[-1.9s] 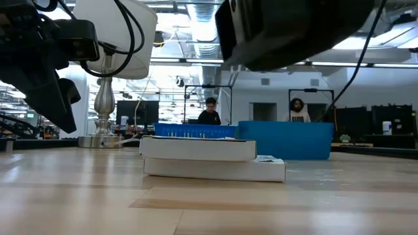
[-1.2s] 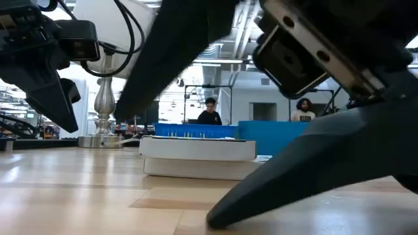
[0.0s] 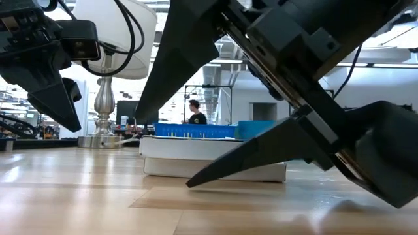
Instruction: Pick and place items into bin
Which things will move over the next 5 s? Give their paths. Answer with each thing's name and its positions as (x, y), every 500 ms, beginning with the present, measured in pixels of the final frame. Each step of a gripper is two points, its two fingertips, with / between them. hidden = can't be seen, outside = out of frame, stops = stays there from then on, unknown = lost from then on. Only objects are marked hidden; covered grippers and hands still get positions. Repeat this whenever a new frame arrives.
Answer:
robot's left gripper: (79, 128)/(71, 116) (79, 128)/(71, 116) (79, 128)/(71, 116) (78, 128)/(70, 116) (79, 128)/(71, 115) (78, 128)/(71, 115) (71, 128)/(62, 114) (70, 128)/(60, 115) (78, 126)/(74, 113) (95, 120)/(100, 107) (92, 121)/(97, 107)
robot's right gripper: (144, 138)/(187, 196) (155, 156)/(208, 218) (166, 167)/(224, 229) (171, 173)/(230, 232) (226, 135)/(288, 178) (194, 121)/(250, 164) outside outside outside outside (310, 10)/(304, 11)

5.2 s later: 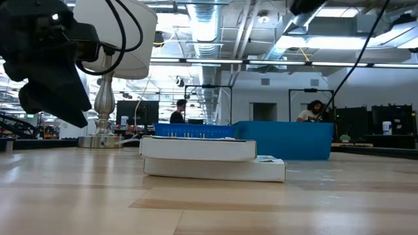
robot's left gripper: (86, 124)/(90, 110) (78, 127)/(74, 113) (84, 124)/(84, 111) (90, 122)/(92, 109) (89, 122)/(90, 110) (76, 127)/(72, 113) (72, 127)/(67, 113) stops
robot's right gripper: (296, 23)/(290, 24) outside/(245, 0) (258, 41)/(254, 53) (278, 63)/(267, 73) (250, 61)/(237, 54) (268, 131)/(242, 100) (247, 208)/(231, 150) (225, 181)/(218, 131) (208, 173)/(206, 132) (204, 184)/(202, 148) (205, 185)/(206, 170)

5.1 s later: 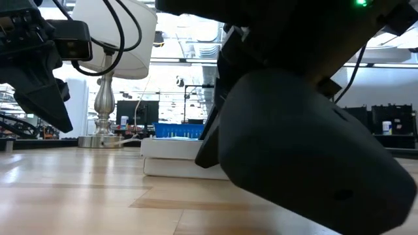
white cardboard box: (199, 149) (202, 151) (204, 154) stops
robot's left gripper: (70, 129)/(65, 117) (70, 129)/(65, 117) (67, 130)/(62, 117) (66, 130)/(60, 117) (66, 130)/(60, 117) (67, 130)/(61, 117) (72, 123)/(66, 107) (69, 105)/(56, 79) (72, 104)/(59, 80) (69, 104)/(55, 80) (68, 105)/(54, 81)
robot's right gripper: (204, 184)/(205, 172) (198, 187)/(198, 186) (205, 172)/(205, 172) (217, 173)/(217, 172) (218, 174)/(218, 169) (226, 120)/(224, 102) (221, 97)/(228, 94) outside outside outside (216, 100)/(265, 154)

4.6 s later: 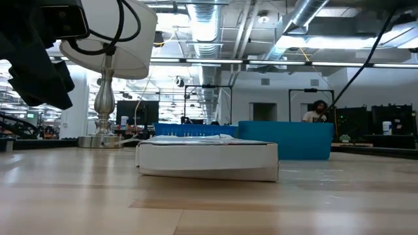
white cardboard box: (206, 153) (206, 153) (206, 153) (206, 153) (204, 154) (200, 154) (176, 153) (159, 153) (163, 138) (181, 105) (199, 71)
white cardboard box: (210, 168) (210, 168) (210, 168) (210, 168) (210, 168) (210, 168) (210, 168) (215, 168) (220, 169) stops
robot's right gripper: (263, 37)/(302, 91) (204, 94)/(268, 164) (228, 134)/(301, 193) (210, 135)/(274, 184) (204, 152)/(268, 201) (191, 147)/(250, 193) (189, 151)/(230, 183) (208, 165)/(211, 168) (200, 114)/(203, 117) (225, 26)/(225, 26) (221, 50)/(221, 50)

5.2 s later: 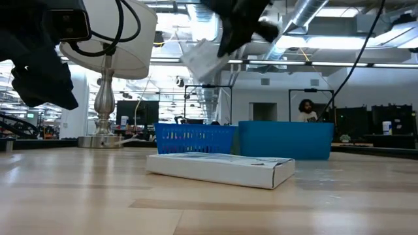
white cardboard box: (205, 60) (202, 84) (199, 107) (197, 131) stops
robot's left gripper: (76, 105)/(68, 81) (96, 103)/(99, 82) (97, 102)/(104, 81) (98, 102)/(105, 81) (99, 102)/(103, 81) (91, 100)/(87, 80) (99, 102)/(98, 82) (85, 118)/(92, 95) (58, 182)/(66, 143) (66, 183)/(74, 149) (83, 178)/(92, 147)
robot's right gripper: (219, 62)/(219, 62) (224, 98)/(224, 98) (226, 108)/(227, 107) (225, 110)/(228, 105) (216, 60)/(222, 60) outside/(236, 8) (288, 101)/(299, 102) (289, 162)/(297, 160) (291, 177)/(294, 173) (340, 163)/(327, 156) (323, 152)/(294, 138)

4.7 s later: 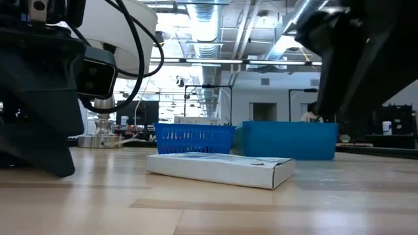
white cardboard box: (220, 169) (220, 169) (220, 169) (216, 169) (213, 168) (217, 156) (222, 106) (226, 56) (220, 73) (215, 82) (199, 81)
robot's left gripper: (78, 179)/(87, 148) (79, 178)/(88, 146) (73, 178)/(81, 145) (71, 178)/(79, 145) (64, 179)/(71, 145) (66, 178)/(73, 144) (62, 178)/(67, 143) (53, 180)/(53, 145) (59, 180)/(61, 147) (59, 189)/(63, 162) (73, 186)/(83, 160)
robot's right gripper: (327, 136)/(309, 130) (311, 179)/(278, 155) (291, 178)/(255, 149) (279, 193)/(247, 169) (274, 227)/(265, 219) (248, 200)/(248, 200) (244, 127)/(244, 127) (240, 64)/(240, 64) (231, 80)/(231, 80) (234, 85)/(234, 85) (208, 83)/(208, 83)

